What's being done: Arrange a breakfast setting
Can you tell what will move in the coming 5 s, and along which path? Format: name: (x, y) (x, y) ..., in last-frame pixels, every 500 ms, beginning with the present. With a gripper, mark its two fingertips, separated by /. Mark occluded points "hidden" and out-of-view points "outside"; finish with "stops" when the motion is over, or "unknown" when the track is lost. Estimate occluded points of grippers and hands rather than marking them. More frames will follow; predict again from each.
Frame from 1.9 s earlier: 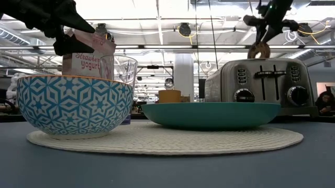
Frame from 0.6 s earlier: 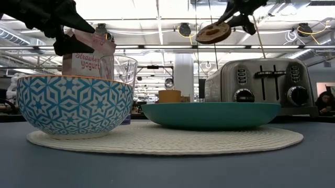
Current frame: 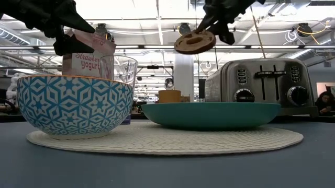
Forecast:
toasted bagel half: (195, 42) (185, 53) (184, 68) (183, 83) (182, 98) (180, 99) (180, 100) hidden hidden hidden hidden
robot's right gripper: (195, 34)/(197, 39) (184, 44)/(186, 49) (178, 55)/(180, 61) (174, 73)/(176, 78) (174, 89)/(177, 93) (173, 90)/(176, 93) (173, 91)/(176, 95) (172, 89)/(177, 96) (172, 89)/(177, 96) stops

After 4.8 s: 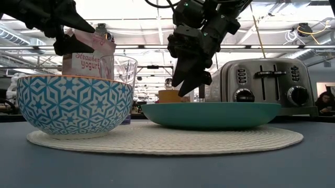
robot's right gripper: (171, 88)/(178, 97) (174, 83)/(182, 97) (229, 23)/(231, 52) outside/(331, 27) outside outside outside outside outside outside outside

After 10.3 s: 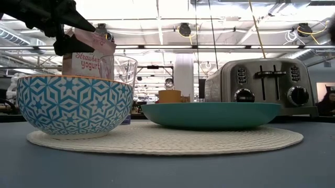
reddish round fruit: hidden hidden hidden (236, 62) (231, 89) (233, 103) stops
robot's right gripper: outside (279, 28)/(275, 40) (242, 41)/(242, 53) (228, 52)/(234, 65) (222, 79)/(228, 87) (226, 105)/(231, 108) (226, 102)/(231, 106) (225, 101)/(231, 106) (225, 101)/(233, 107) (225, 90)/(233, 98) (213, 59)/(222, 75)

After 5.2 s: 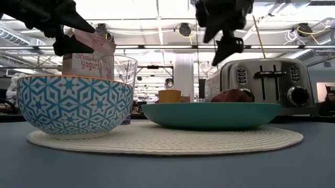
robot's right gripper: (203, 48)/(213, 67) (169, 26)/(179, 49) (167, 37)/(178, 51) (168, 44)/(179, 55) (163, 69)/(176, 78) (164, 85)/(178, 92) (163, 84)/(176, 92) (162, 81)/(175, 90) (162, 81)/(176, 89) (160, 89)/(174, 97) (159, 86)/(172, 94)

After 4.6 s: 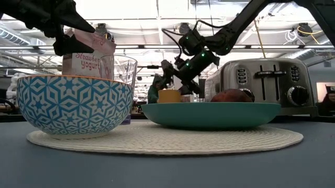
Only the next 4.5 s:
metal spoon: (169, 97) (169, 97) (169, 97) (168, 96) (168, 96) (167, 95) (166, 90) (167, 75) (163, 55) (152, 43)
robot's left gripper: (94, 51)/(94, 31) (94, 51)/(94, 31) (94, 51)/(94, 31) (94, 51)/(94, 31) (94, 51)/(94, 31) (94, 51)/(94, 31) (94, 51)/(94, 31) (95, 48)/(96, 27) (101, 34)/(100, 9) (112, 27)/(111, 2)
robot's right gripper: (159, 87)/(173, 95) (160, 86)/(171, 94) (162, 88)/(170, 93) (163, 89)/(168, 92) (164, 89)/(167, 91) (165, 90)/(166, 90) (164, 86)/(164, 87) (164, 72)/(165, 72) (162, 49)/(163, 50) (151, 36)/(151, 37)

